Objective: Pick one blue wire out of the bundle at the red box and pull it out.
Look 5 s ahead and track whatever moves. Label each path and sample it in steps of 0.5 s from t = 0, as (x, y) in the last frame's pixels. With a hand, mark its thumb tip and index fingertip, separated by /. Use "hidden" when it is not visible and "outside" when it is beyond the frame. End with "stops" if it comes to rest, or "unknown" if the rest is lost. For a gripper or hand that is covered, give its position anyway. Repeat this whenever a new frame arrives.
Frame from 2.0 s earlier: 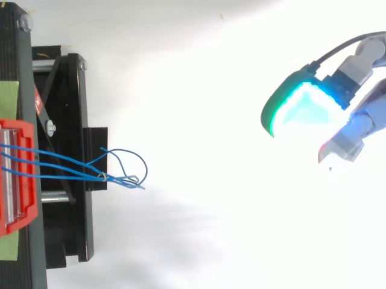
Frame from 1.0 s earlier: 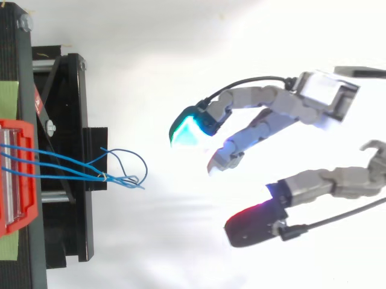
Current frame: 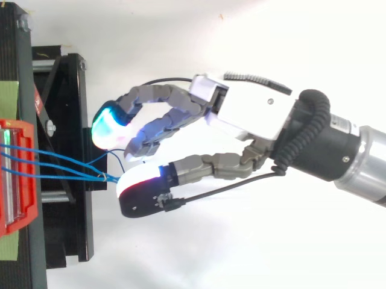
blue wire: (77, 163) (77, 164) (77, 164) (77, 164) (77, 163) (77, 163) (77, 170) (78, 173) (79, 173) (81, 173) (88, 169)
blue wire: (76, 171) (76, 172) (76, 173) (76, 172) (76, 171) (76, 171) (76, 179) (77, 182) (78, 182) (80, 181) (85, 177)
blue wire with yellow mark: (84, 176) (84, 177) (84, 178) (84, 177) (84, 176) (84, 176) (84, 184) (86, 187) (88, 188) (91, 187) (96, 182)
robot hand with glowing fingertips: (118, 189)/(100, 146) (110, 206)/(96, 166) (105, 215)/(93, 178) (104, 214)/(92, 177) (98, 210)/(86, 178) (92, 202)/(80, 182) (104, 210)/(92, 198) (109, 219)/(98, 207) (105, 224)/(95, 208) (100, 225)/(93, 208) (96, 214)/(94, 208)

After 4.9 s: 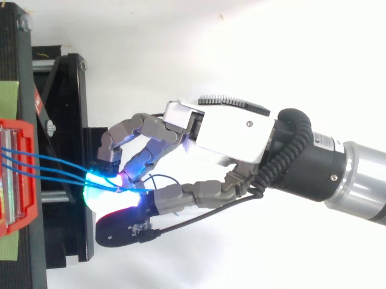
blue wire: (87, 171) (89, 160) (89, 152) (92, 139) (94, 133) (98, 131) (102, 130) (105, 128) (105, 129) (105, 129) (110, 122)
blue wire: (84, 179) (86, 167) (87, 160) (90, 148) (91, 140) (95, 138) (98, 137) (101, 135) (101, 135) (101, 134) (105, 130)
blue wire with yellow mark: (95, 185) (96, 172) (94, 165) (96, 152) (99, 145) (103, 143) (107, 141) (111, 139) (111, 139) (111, 139) (112, 133)
robot hand with glowing fingertips: (98, 217)/(96, 211) (90, 203)/(88, 197) (97, 192)/(95, 186) (108, 160)/(107, 156) (109, 153)/(107, 155) (113, 152)/(111, 154) (117, 152)/(114, 154) (120, 152)/(117, 154) (120, 151)/(118, 154) (120, 151)/(118, 154) (121, 146)/(119, 146)

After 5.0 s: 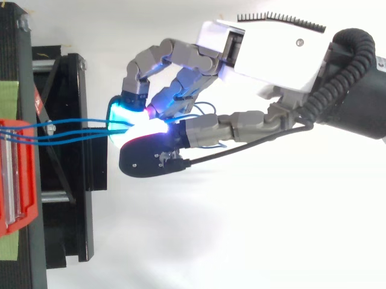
blue wire: (110, 122) (107, 108) (106, 102) (105, 98) (105, 99) (105, 101) (103, 99) (103, 97) (104, 95) stops
blue wire: (105, 130) (104, 117) (104, 111) (104, 108) (105, 110) (105, 114) (102, 126) (102, 131) stops
blue wire with yellow mark: (112, 133) (110, 121) (110, 115) (109, 112) (111, 117) (111, 120) (108, 134) (108, 140) stops
robot hand with glowing fingertips: (121, 146)/(119, 146) (124, 122)/(121, 127) (133, 129)/(118, 118) (119, 101)/(117, 108) (122, 107)/(119, 111) (124, 112)/(118, 111) (125, 121)/(115, 109) (120, 102)/(116, 106) (121, 102)/(117, 104) (123, 104)/(119, 103) (122, 100)/(120, 104)

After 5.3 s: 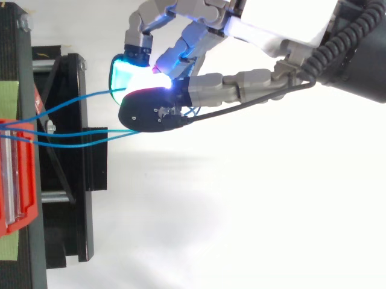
blue wire: (106, 93) (122, 96) (131, 91) stops
blue wire: (104, 131) (111, 144) (79, 148) (90, 143) (85, 146) (81, 145) stops
blue wire with yellow mark: (109, 139) (114, 156) (78, 183) (96, 180) (90, 187) (86, 186) stops
robot hand with glowing fingertips: (122, 98)/(121, 104) (157, 97)/(155, 103) (185, 86)/(182, 93) stops

